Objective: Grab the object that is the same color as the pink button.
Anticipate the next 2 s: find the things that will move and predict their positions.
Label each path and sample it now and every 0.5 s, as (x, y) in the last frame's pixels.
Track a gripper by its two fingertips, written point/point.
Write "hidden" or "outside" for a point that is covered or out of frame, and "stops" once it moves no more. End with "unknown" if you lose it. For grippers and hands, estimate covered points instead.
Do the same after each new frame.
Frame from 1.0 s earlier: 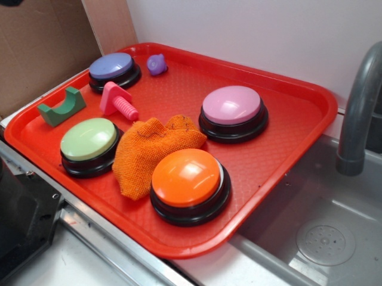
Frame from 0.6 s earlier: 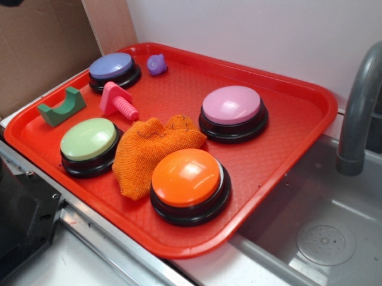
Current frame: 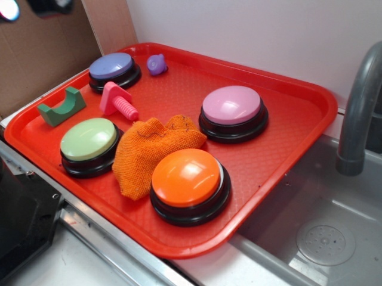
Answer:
robot's right gripper: (21, 25)/(64, 18) (82, 58)/(126, 43) (122, 106)/(163, 91) (117, 122)/(156, 106) (112, 118)/(145, 101)

